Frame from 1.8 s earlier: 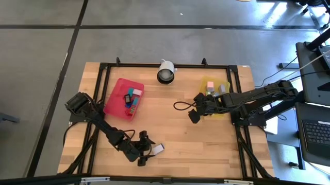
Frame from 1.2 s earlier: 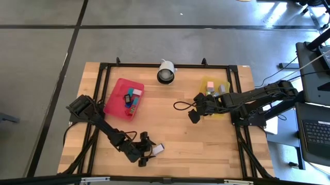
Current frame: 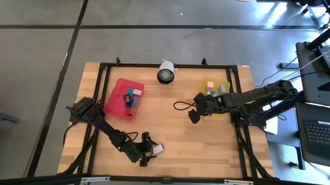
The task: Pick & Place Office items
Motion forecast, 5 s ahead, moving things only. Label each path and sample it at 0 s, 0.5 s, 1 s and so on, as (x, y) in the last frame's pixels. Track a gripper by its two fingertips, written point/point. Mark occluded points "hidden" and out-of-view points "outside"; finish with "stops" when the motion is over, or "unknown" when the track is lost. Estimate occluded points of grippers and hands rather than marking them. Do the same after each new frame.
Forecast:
pale pink stamp block: (158, 149) (158, 149) (159, 147) (159, 143) (161, 138) (160, 133) (151, 117) (141, 102) (131, 90) (130, 93) (135, 96)
robot's left gripper: (158, 145)/(157, 156) (158, 144)/(158, 154) (157, 144)/(158, 151) (158, 143)/(158, 149) (159, 136)/(160, 141) (160, 133)/(161, 138) (150, 118)/(154, 122) (143, 99)/(148, 102) (130, 91)/(135, 93) (128, 93)/(132, 96) (130, 95)/(134, 99)

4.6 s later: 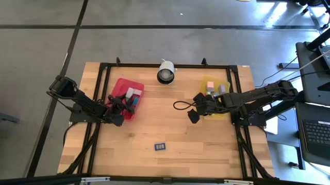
pale pink stamp block: (129, 93) (136, 97) (138, 99) (141, 101) (144, 103) stops
dark blue stamp block: (160, 147) (160, 147) (160, 147) (160, 147) (160, 147) (160, 147) (160, 147) (160, 146) (162, 139) (163, 132) (164, 125)
pink plastic tray with stamps: (124, 99) (124, 99) (127, 101) (129, 103) (131, 106) stops
robot's left gripper: (128, 94)/(133, 96) (130, 96)/(135, 99) (134, 98)/(137, 100) (148, 118)/(149, 120) (149, 115)/(149, 118) (156, 132)/(156, 137) (163, 149)/(162, 156) (160, 142)/(159, 150) (158, 141)/(158, 149) (158, 139)/(159, 144) (160, 120)/(163, 126)

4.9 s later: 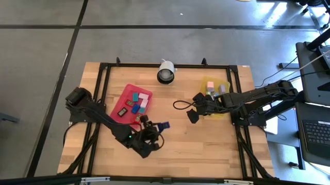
dark blue stamp block: (164, 126) (163, 120) (162, 118) (150, 111) (132, 106) (126, 105) hidden hidden (120, 116) hidden hidden
robot's left gripper: (161, 124)/(163, 129) (159, 116)/(162, 121) (159, 116)/(162, 121) (151, 113)/(153, 118) (123, 104)/(126, 108) (123, 104)/(126, 108) (120, 102)/(124, 107) (129, 105)/(132, 109) (151, 120)/(151, 125) (162, 117)/(162, 120) (149, 110)/(150, 113)

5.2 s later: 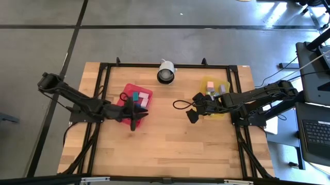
robot's left gripper: (148, 111)/(149, 113) (146, 107)/(147, 109) (142, 104)/(143, 106) (138, 102)/(139, 104) (138, 104)/(139, 106) (137, 105)/(138, 108) (136, 106)/(137, 108) (134, 97)/(136, 100) (134, 91)/(135, 93) (137, 91)/(138, 93) (137, 90)/(138, 92)

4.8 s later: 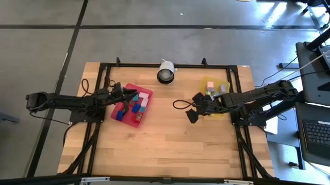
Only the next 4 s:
robot's right gripper: (186, 112)/(193, 106) (186, 112)/(193, 105) (193, 103)/(197, 97) (210, 108)/(207, 97) (219, 113)/(215, 101) (216, 114)/(213, 102) stops

